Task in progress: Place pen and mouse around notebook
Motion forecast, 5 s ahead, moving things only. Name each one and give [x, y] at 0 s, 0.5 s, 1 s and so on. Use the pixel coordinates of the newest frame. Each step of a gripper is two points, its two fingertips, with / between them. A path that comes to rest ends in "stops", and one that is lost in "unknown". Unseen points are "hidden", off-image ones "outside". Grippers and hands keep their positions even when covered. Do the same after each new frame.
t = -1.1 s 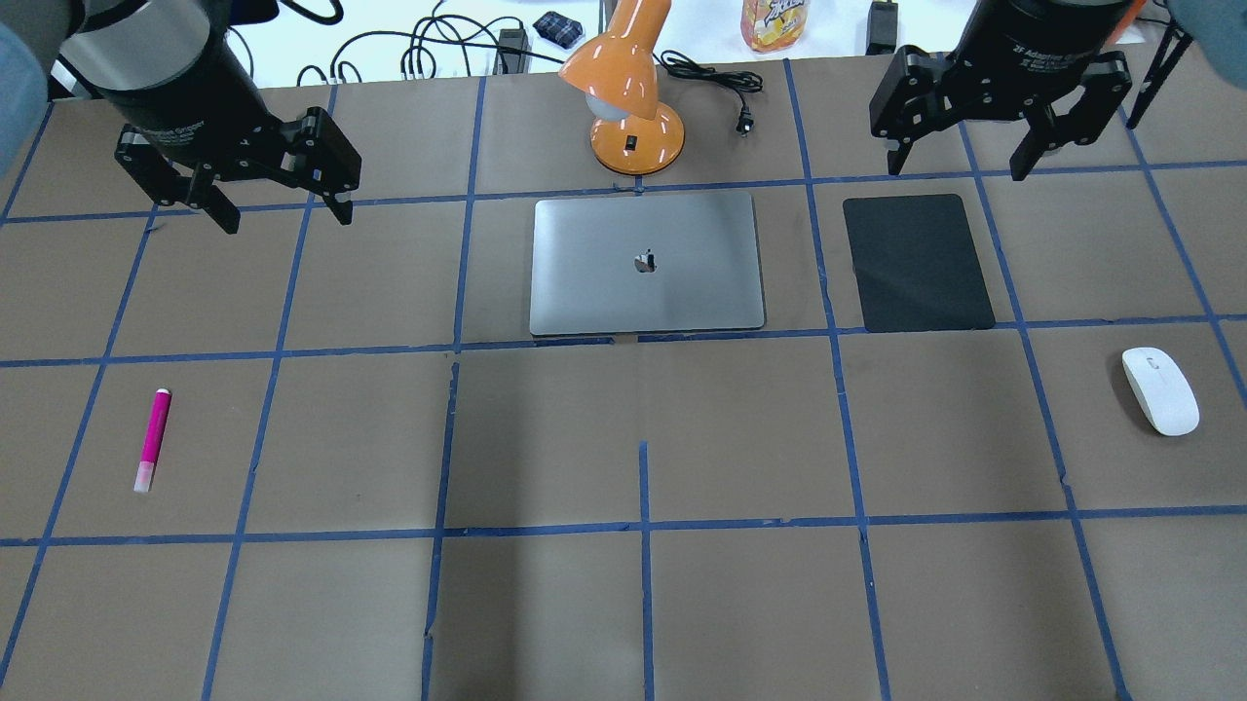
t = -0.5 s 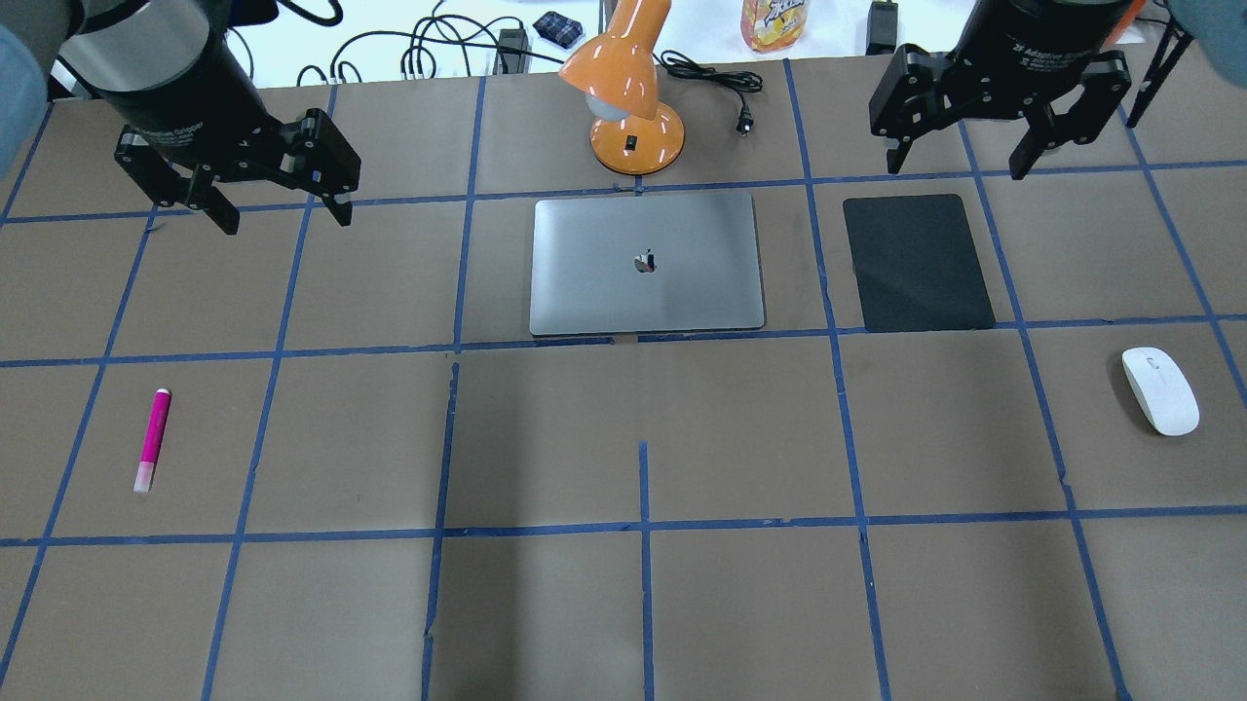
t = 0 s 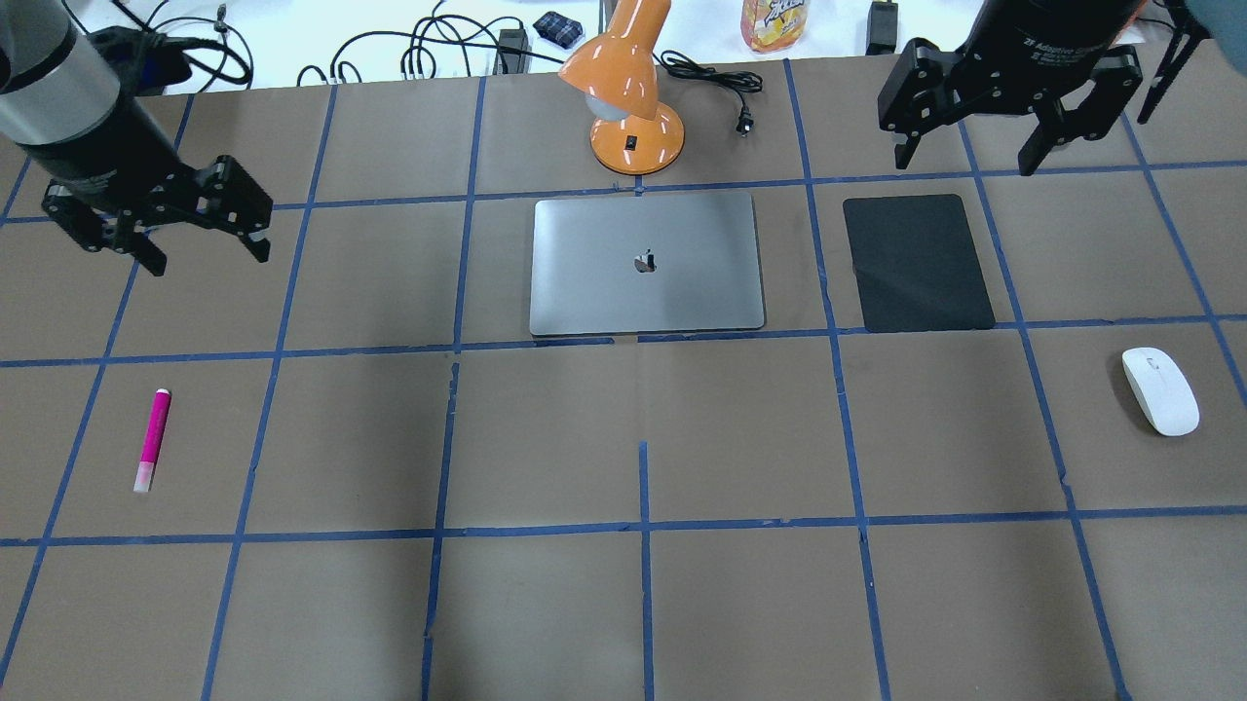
pink marker pen: [152, 440] [152, 440] [152, 440] [152, 440] [152, 440] [171, 431] [217, 417] [427, 417] [532, 420] [584, 413] [620, 406]
white computer mouse: [1159, 389] [1159, 389] [1159, 389] [1159, 389] [1159, 389] [1159, 389] [1159, 389] [1159, 389] [1161, 385] [1083, 325] [988, 259]
robot's left gripper: [169, 269]/[264, 257] [91, 375]/[168, 363] [114, 434]/[182, 423] [115, 441]/[176, 432] [149, 442]/[163, 440] [169, 429]/[182, 427] [262, 412]/[276, 407] [424, 416]/[436, 406] [547, 428]/[551, 415] [604, 415]/[606, 403] [615, 415]/[617, 402]
robot's right gripper: [903, 161]/[1017, 167] [958, 150]/[1077, 158] [1120, 165]/[1243, 178] [1165, 243]/outside [1171, 310]/outside [1168, 366]/[1242, 358] [1144, 390]/[1209, 382] [1130, 394]/[1190, 386] [1137, 382]/[1180, 375] [1072, 284]/[1116, 275] [957, 260]/[1000, 258]

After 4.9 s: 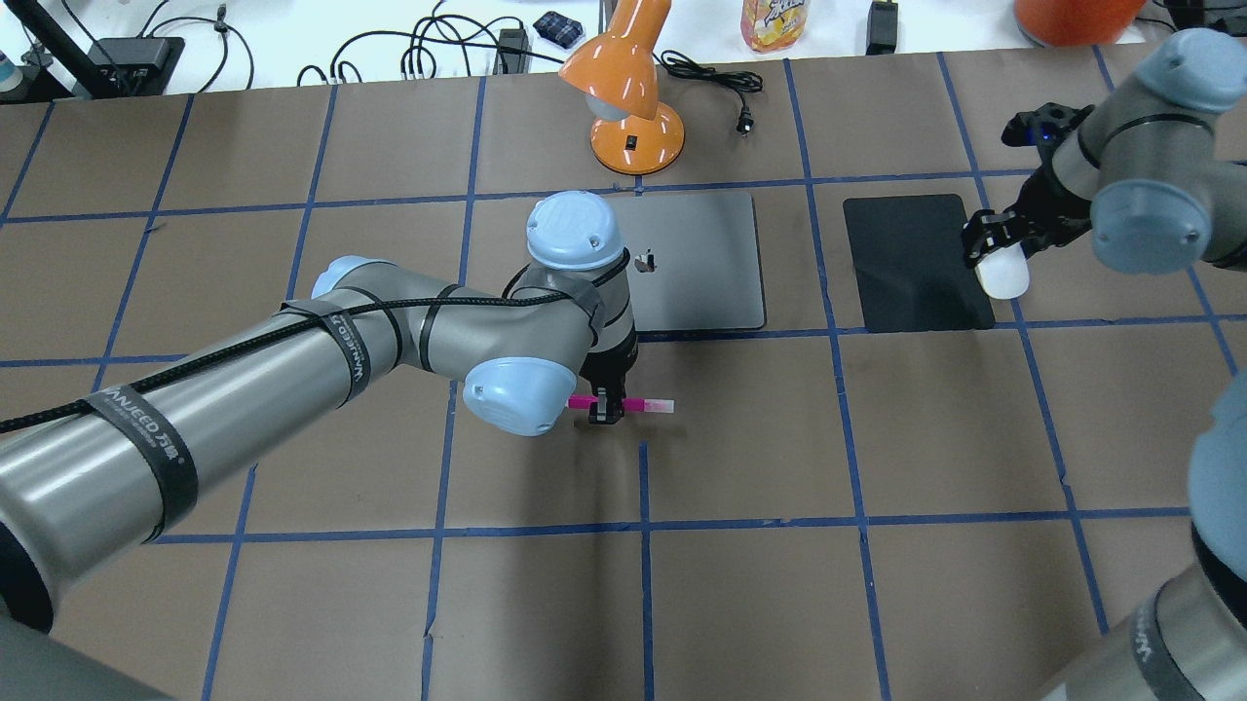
pink marker pen: [620, 405] [622, 411] [629, 410] [640, 420] stops
white computer mouse: [998, 261] [938, 250] stops
robot's left gripper: [615, 413]/[616, 401] [617, 419]/[618, 407] [629, 423]/[630, 409] [640, 428]/[643, 405] [598, 400]/[628, 340] [473, 344]/[536, 295] [295, 291]/[391, 265] [237, 252]/[336, 248] [240, 202]/[338, 200] [251, 197]/[347, 191] [256, 208]/[352, 199]
robot's right gripper: [972, 259]/[1015, 256] [913, 247]/[955, 248] [902, 252]/[957, 253] [896, 228]/[966, 228] [874, 202]/[957, 206] [861, 199]/[958, 204] [839, 197]/[942, 199] [833, 198]/[937, 199] [835, 195]/[939, 196] stops

